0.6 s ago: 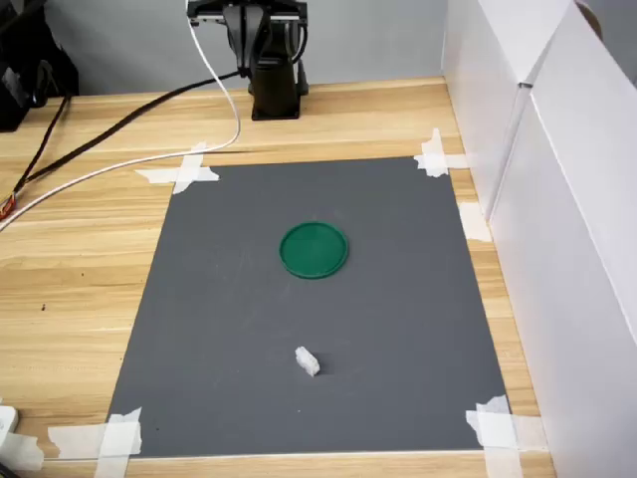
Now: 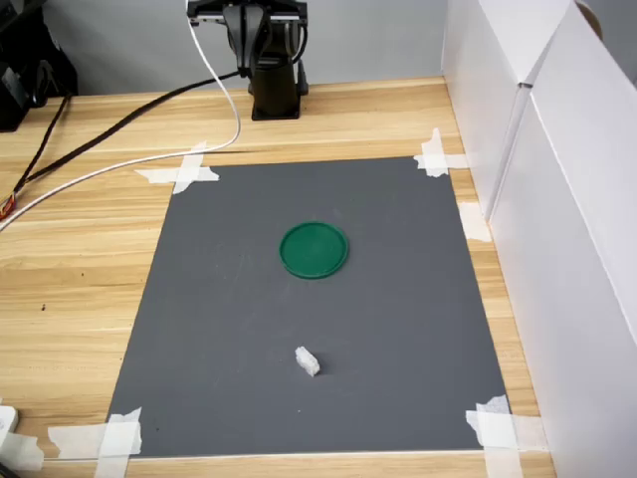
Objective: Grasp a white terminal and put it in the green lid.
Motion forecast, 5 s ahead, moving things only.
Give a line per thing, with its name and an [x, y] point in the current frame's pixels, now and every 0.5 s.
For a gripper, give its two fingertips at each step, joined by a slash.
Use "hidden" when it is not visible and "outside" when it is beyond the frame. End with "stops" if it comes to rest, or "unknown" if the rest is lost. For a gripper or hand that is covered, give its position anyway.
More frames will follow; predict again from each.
gripper: [248, 80]/[248, 80] [237, 57]/[237, 57] [264, 84]/[264, 84] [231, 111]/[214, 116] [286, 141]/[204, 172] [321, 193]/[257, 240] [328, 278]/[279, 327] [334, 288]/[288, 337] [311, 301]/[261, 350] [328, 314]/[281, 363] [325, 329]/[279, 376]

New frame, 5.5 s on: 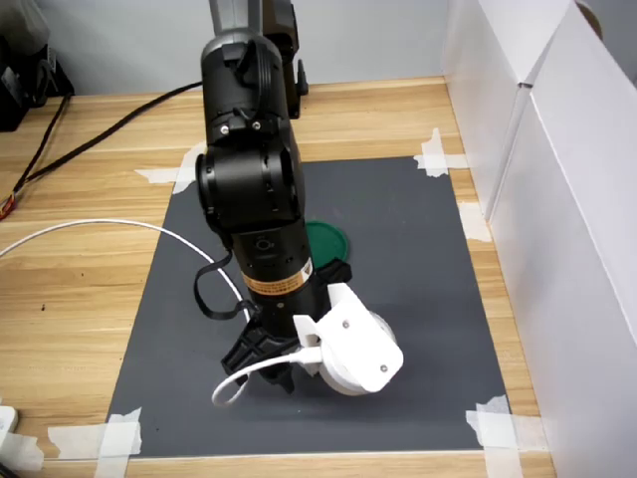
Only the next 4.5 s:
white terminal: [308, 361] [308, 361] [310, 343] [314, 271] [316, 213] [312, 224] [309, 231] [307, 237] stops
gripper: [329, 337]/[285, 383] [329, 339]/[287, 383] [312, 354]/[305, 361] [316, 251]/[309, 259] [311, 199]/[305, 204] [308, 219]/[303, 225] [314, 225]/[304, 239] [327, 191]/[300, 211] outside [208, 23]/[208, 23]

